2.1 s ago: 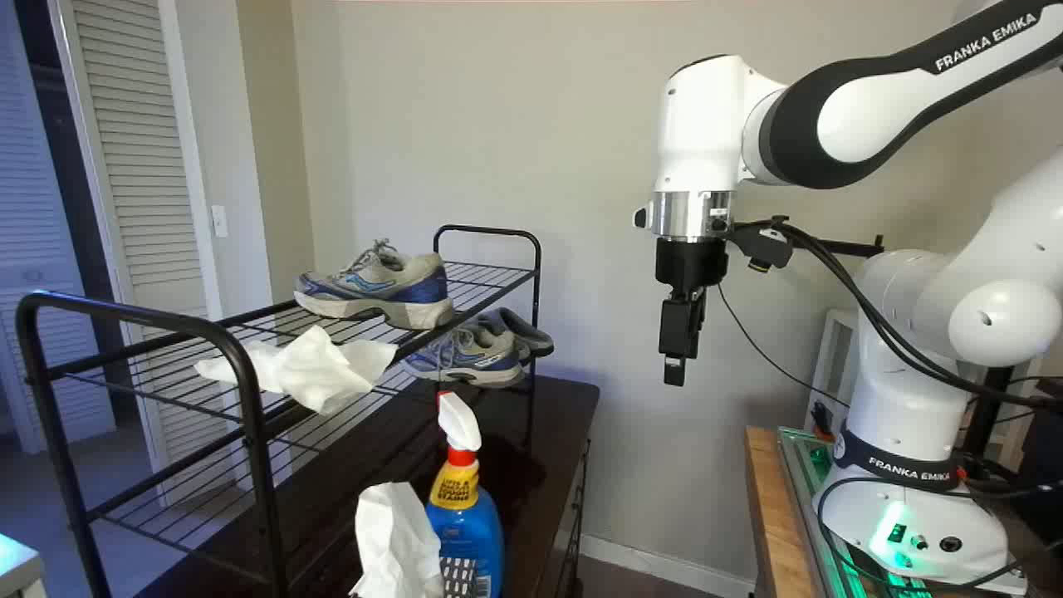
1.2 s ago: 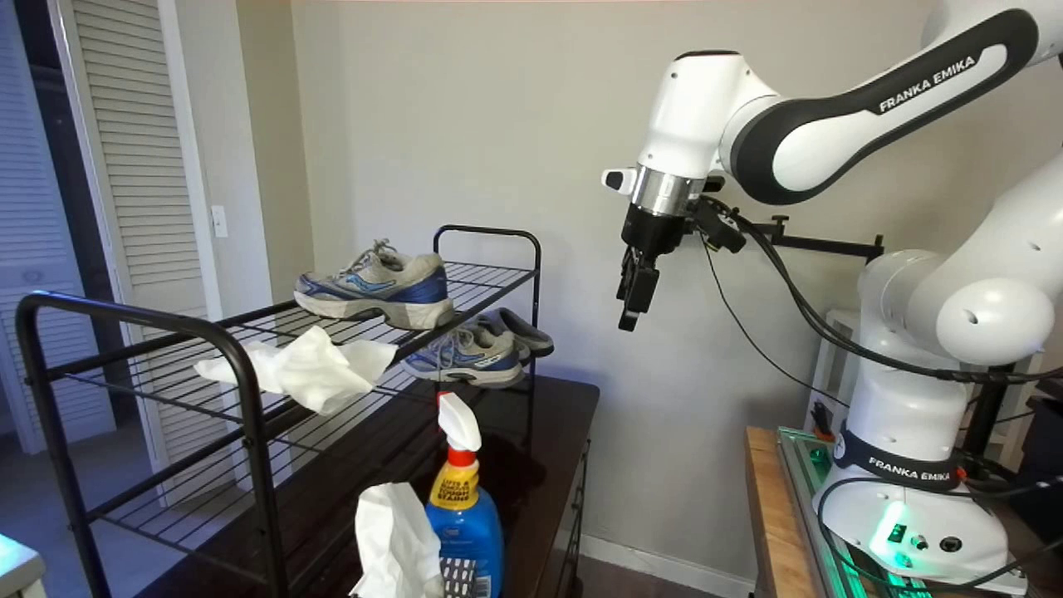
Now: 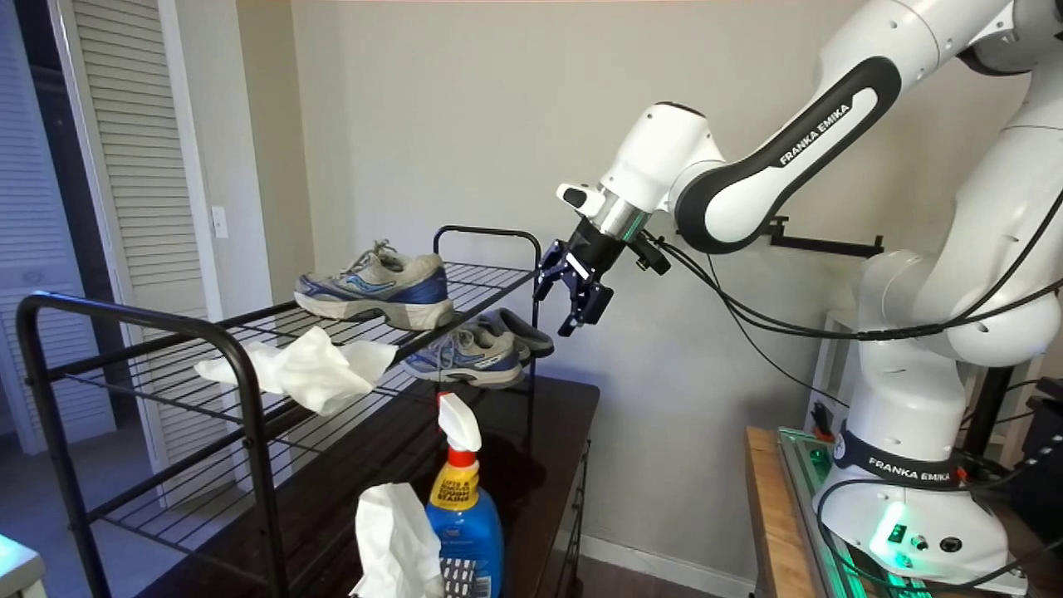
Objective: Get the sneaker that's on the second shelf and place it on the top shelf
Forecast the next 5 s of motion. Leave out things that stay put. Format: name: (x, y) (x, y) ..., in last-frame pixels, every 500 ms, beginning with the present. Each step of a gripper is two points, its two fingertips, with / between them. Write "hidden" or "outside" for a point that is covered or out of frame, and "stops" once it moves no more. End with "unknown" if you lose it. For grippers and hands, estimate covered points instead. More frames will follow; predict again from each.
gripper: (537, 299)/(560, 333) (526, 284)/(549, 323) (526, 318)/(552, 355) (519, 321)/(544, 355) (515, 308)/(537, 342) (507, 306)/(531, 340) (496, 316)/(521, 350) (490, 325)/(516, 358) (494, 331)/(521, 363) (513, 332)/(541, 365) (515, 329)/(534, 353)

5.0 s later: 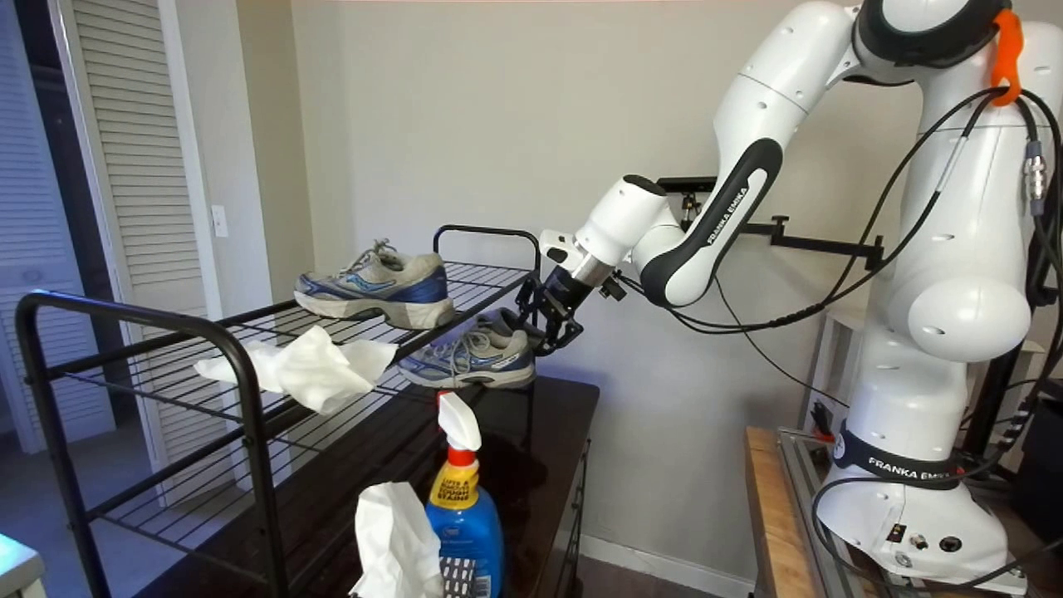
grey and blue sneaker: (472, 360) (472, 360) (472, 361) (471, 362) (472, 365) (489, 376) (529, 358) (569, 337) (604, 277) (636, 215) (631, 199)
gripper: (515, 329)/(534, 353) (513, 333)/(531, 355) (508, 341)/(534, 371) (507, 352)/(519, 365) (518, 368)/(524, 374) (543, 378)/(550, 384) (572, 367)/(579, 373) (608, 327)/(614, 332) (643, 271)/(648, 276) (680, 207)/(684, 213) (676, 196)/(680, 202)

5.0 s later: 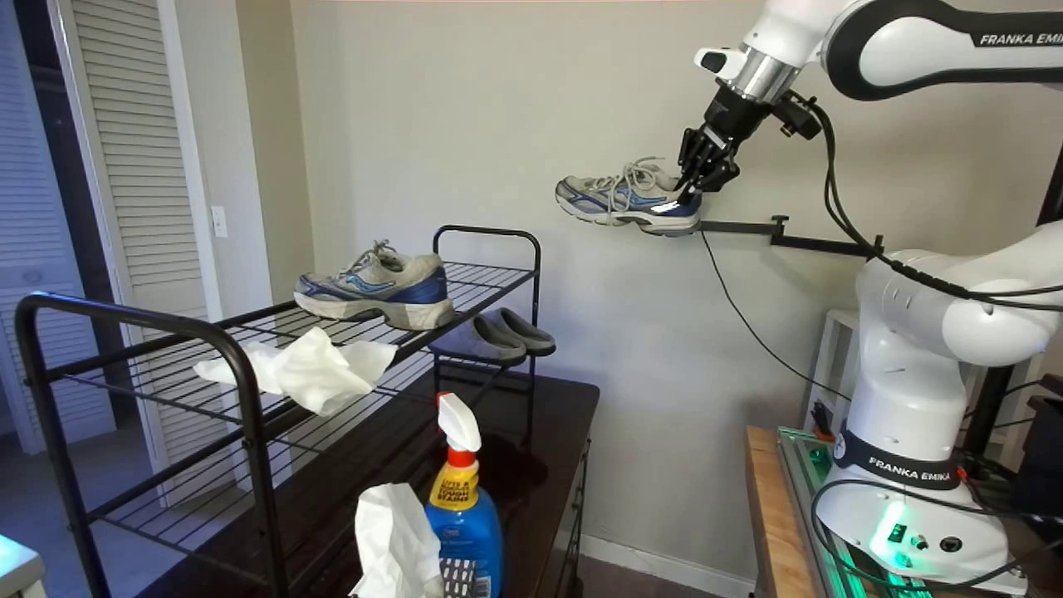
grey and blue sneaker: (631, 199) (619, 193) (565, 161) (513, 150) (470, 162) (458, 185) (447, 209) (433, 225) (423, 239) (419, 257) (414, 271)
gripper: (676, 196)/(680, 202) (666, 193)/(670, 199) (608, 155)/(611, 161) (554, 147)/(558, 153) (520, 151)/(525, 156) (516, 180)/(521, 185) (496, 213)/(500, 218) (476, 213)/(479, 217) (462, 229)/(466, 234) (455, 250)/(458, 254) (444, 252)/(449, 258)

